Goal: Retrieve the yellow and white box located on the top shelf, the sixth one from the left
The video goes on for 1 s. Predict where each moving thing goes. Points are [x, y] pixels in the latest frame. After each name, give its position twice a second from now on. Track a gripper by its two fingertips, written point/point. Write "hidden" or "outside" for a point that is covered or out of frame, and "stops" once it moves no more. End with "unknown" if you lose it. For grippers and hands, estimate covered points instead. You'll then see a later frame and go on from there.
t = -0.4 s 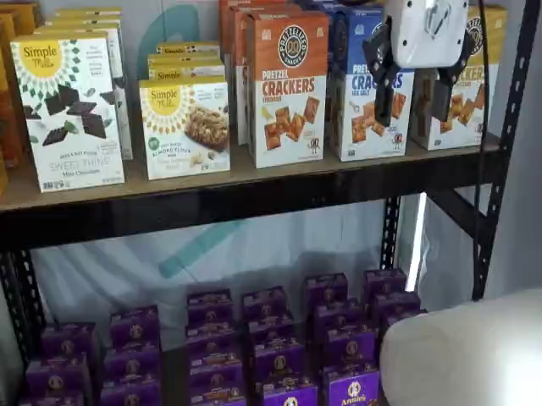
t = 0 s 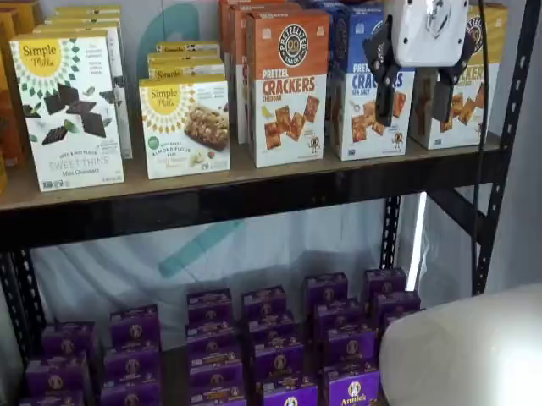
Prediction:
robot gripper: [384, 126]/[441, 122] [396, 118]/[448, 106] [412, 100]/[461, 89]

